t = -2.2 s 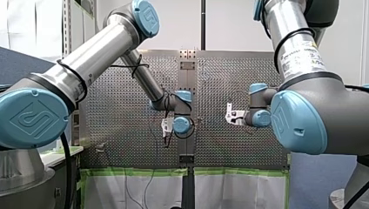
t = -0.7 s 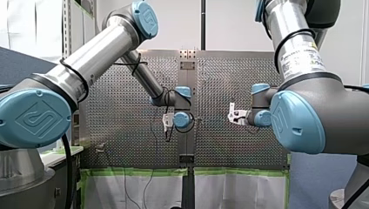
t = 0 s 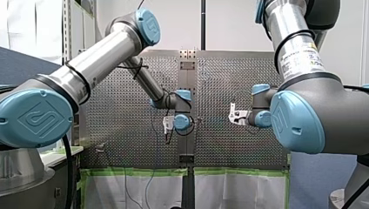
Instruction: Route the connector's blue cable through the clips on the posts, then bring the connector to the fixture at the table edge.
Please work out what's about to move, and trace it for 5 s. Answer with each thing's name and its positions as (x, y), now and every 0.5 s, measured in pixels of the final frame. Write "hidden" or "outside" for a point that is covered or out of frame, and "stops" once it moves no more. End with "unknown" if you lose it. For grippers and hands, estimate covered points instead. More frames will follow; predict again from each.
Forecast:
robot's left gripper: (189, 122) (189, 120) (188, 120) (187, 120) (188, 120) (188, 121) (188, 116) (189, 119) (189, 121) (192, 121) (197, 120)

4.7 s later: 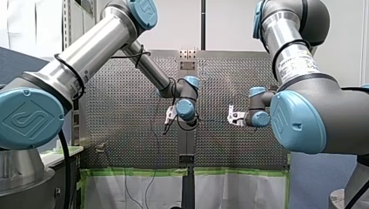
thin blue cable: (157, 130) (157, 130) (157, 130) (157, 130) (157, 130) (157, 130) (158, 129) (158, 127) (160, 125) (161, 124) (163, 122)
robot's left gripper: (193, 121) (199, 118) (199, 120) (198, 120) (198, 119) (200, 119) (206, 112) (199, 105) (196, 99) (188, 90) (176, 82)

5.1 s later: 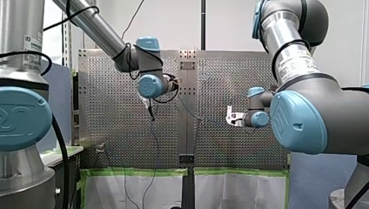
thin blue cable: (163, 122) (163, 124) (164, 124) (166, 123) (167, 122) (168, 121) (169, 120) stops
robot's left gripper: (174, 83) (166, 94) (159, 106) (157, 108) (157, 107) (155, 108) (155, 109) (154, 110) (152, 111) stops
robot's right gripper: (235, 120) (236, 121) (242, 117) (246, 102) (250, 87) (258, 83) (268, 84) (278, 90) (285, 87) (277, 88) (271, 87)

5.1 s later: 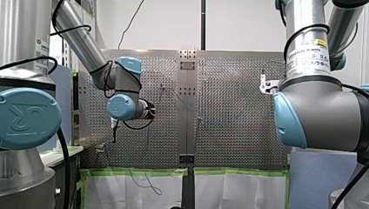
robot's right gripper: (270, 87) (274, 88) (277, 88) (274, 90) stops

